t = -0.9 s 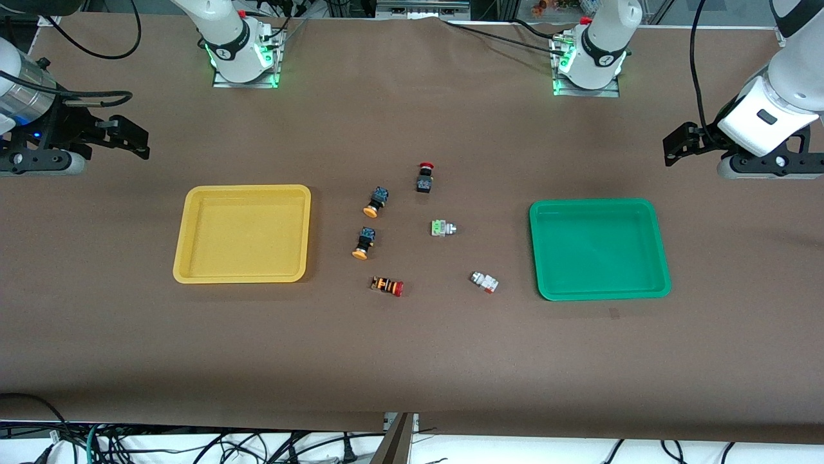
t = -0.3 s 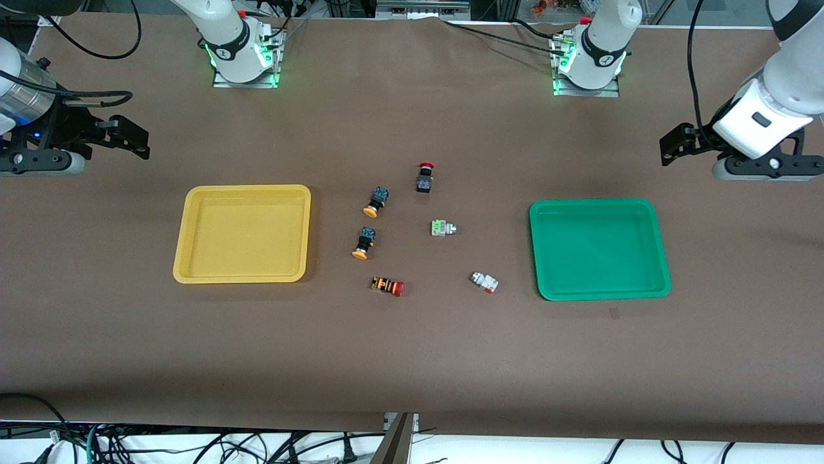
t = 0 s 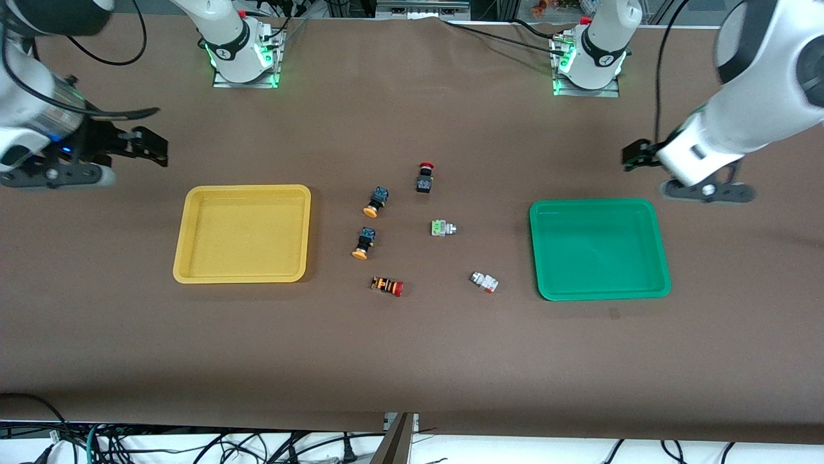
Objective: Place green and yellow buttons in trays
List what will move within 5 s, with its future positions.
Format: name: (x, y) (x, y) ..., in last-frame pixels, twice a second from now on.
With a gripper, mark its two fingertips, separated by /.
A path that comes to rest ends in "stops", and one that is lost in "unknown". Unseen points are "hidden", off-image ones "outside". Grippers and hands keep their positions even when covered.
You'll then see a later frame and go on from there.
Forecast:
yellow-capped button: (364, 242) (364, 242) (364, 242) (364, 242) (346, 244) (261, 250) hidden hidden (223, 241) stops
white button with red tab: (484, 281) (484, 281) (484, 281) (484, 281) (484, 281) hidden hidden hidden (574, 253) stops
robot's left gripper: (629, 167)/(677, 170) (543, 236)/(583, 229) (498, 287)/(523, 263) (472, 290)/(489, 270) (491, 291)/(499, 282) (557, 261)/(570, 255) (572, 258)/(586, 257) (539, 253)/(576, 252) (495, 248)/(525, 228) (457, 262)/(468, 231) (440, 245)/(449, 214)
robot's right gripper: (112, 165)/(164, 163) (223, 219)/(264, 220) (320, 235)/(354, 243) (349, 237)/(379, 247) (352, 248)/(367, 252) (251, 258)/(267, 257) (216, 242)/(233, 239) (267, 230)/(302, 230) (354, 204)/(387, 208) (373, 198)/(389, 201) (321, 226)/(336, 227)

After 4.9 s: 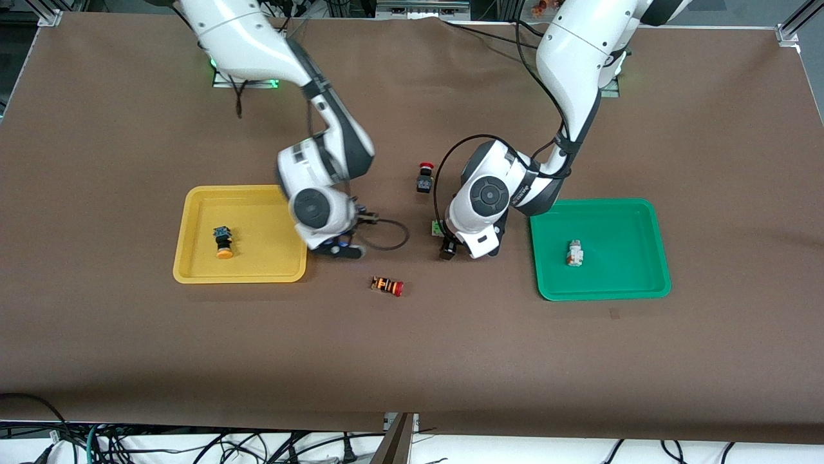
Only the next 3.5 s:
green and white button: (443, 228) hidden hidden hidden (612, 244) stops
robot's left gripper: (443, 250)/(452, 218) (436, 236)/(442, 214) (456, 235)/(463, 222) (544, 248)/(555, 238) (605, 245)/(621, 242) (607, 249)/(645, 247) (676, 212)/(727, 213) (679, 173)/(729, 173)
robot's right gripper: (348, 217)/(363, 219) (269, 239)/(285, 238) (240, 248)/(275, 246) (173, 238)/(216, 234) (96, 178)/(147, 174) (80, 152)/(130, 149) stops

